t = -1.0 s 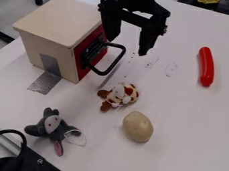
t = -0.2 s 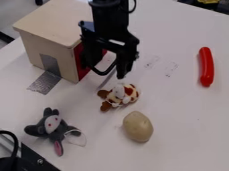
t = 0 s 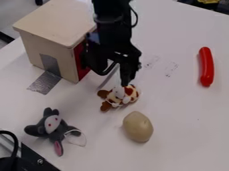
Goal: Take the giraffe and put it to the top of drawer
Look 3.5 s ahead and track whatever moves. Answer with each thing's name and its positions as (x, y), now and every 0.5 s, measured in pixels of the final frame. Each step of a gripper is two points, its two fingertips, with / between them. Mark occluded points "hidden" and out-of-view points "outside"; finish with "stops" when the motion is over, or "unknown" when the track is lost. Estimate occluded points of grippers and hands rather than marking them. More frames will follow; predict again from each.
spotted plush giraffe: (120, 96) (120, 96) (118, 96) (120, 76) (107, 37) (72, 2) (50, 9) (52, 19)
black robot gripper: (99, 72)/(125, 85) (111, 86)/(133, 98) (110, 96)/(128, 107) (113, 77)/(129, 86) (101, 39)/(116, 44) (65, 2)/(80, 5) (40, 13)/(56, 17) (35, 17)/(60, 24)

